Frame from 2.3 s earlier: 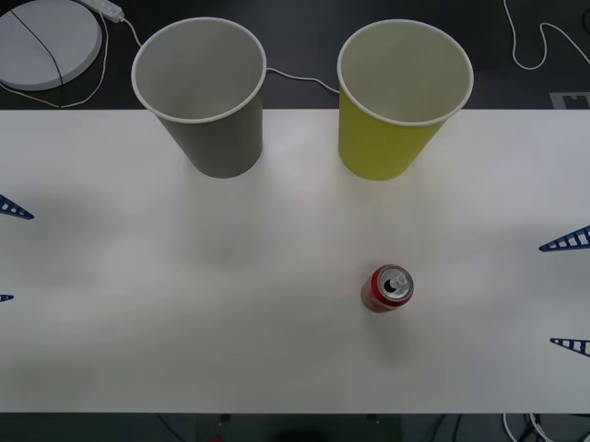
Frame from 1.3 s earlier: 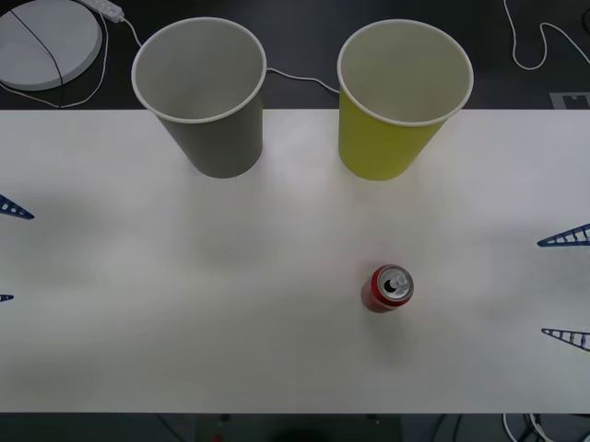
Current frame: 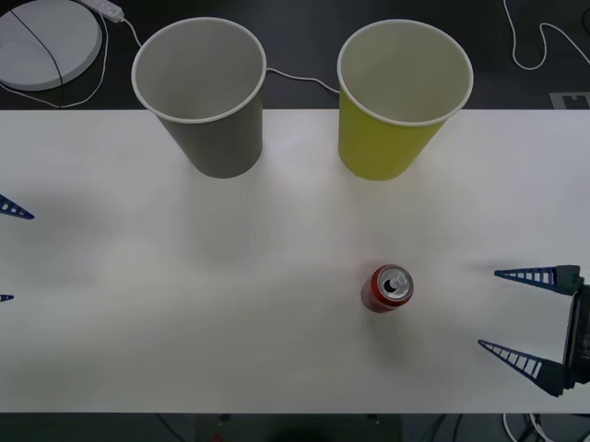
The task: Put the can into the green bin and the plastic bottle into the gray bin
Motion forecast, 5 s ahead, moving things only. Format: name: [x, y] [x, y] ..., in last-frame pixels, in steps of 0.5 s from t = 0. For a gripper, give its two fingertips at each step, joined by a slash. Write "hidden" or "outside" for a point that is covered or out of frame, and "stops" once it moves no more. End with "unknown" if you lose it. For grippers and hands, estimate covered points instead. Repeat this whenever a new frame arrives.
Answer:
red soda can: [387, 288] [387, 288] [387, 288] [387, 288] [387, 288] [387, 289] [386, 291] [388, 291] [400, 289] [427, 285] [463, 266]
right gripper: [495, 273]/[478, 342] [470, 275]/[454, 340] [445, 276]/[429, 337] [422, 272]/[404, 332] [399, 268]/[379, 327] [380, 266]/[359, 321] [378, 271]/[360, 311] [379, 274]/[363, 303] [388, 274]/[375, 303] [411, 270]/[403, 304] [445, 250]/[440, 286]

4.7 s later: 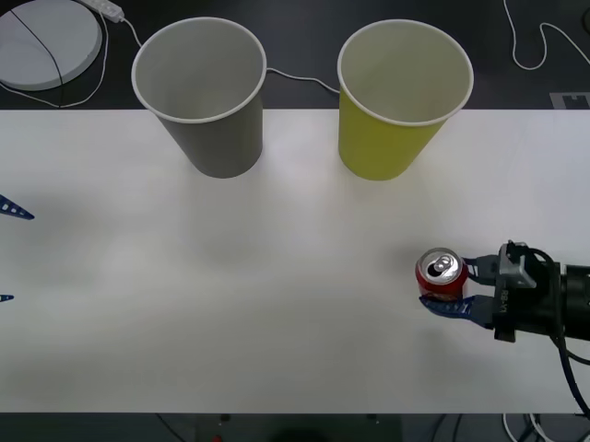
red soda can: [442, 276] [482, 256] [513, 215] [540, 165] [526, 110] [491, 92] [448, 99] [405, 106] [383, 109] [374, 109] [374, 109]
right gripper: [425, 262]/[419, 298] [462, 239]/[457, 274] [489, 201]/[485, 234] [509, 158]/[508, 189] [495, 109]/[495, 137] [469, 70]/[468, 104] [442, 40]/[438, 84] [415, 10]/[407, 65] [436, 12]/[415, 67] [473, 41]/[445, 99] [497, 96]/[484, 169]

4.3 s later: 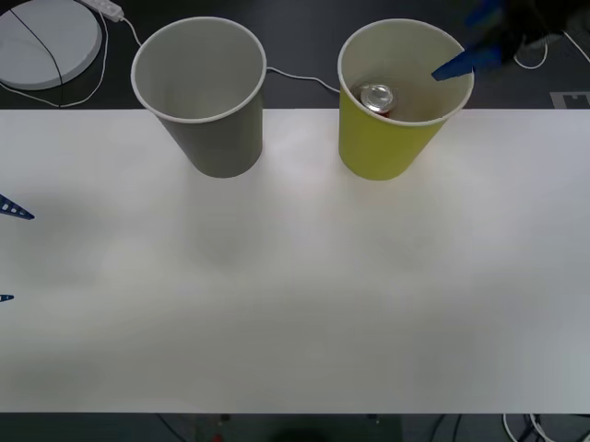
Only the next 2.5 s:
right gripper: [466, 23]/[432, 75] [489, 78]/[471, 146] [512, 133]/[510, 216] [534, 179]/[540, 268] [541, 204]/[540, 293] [535, 208]/[537, 296]

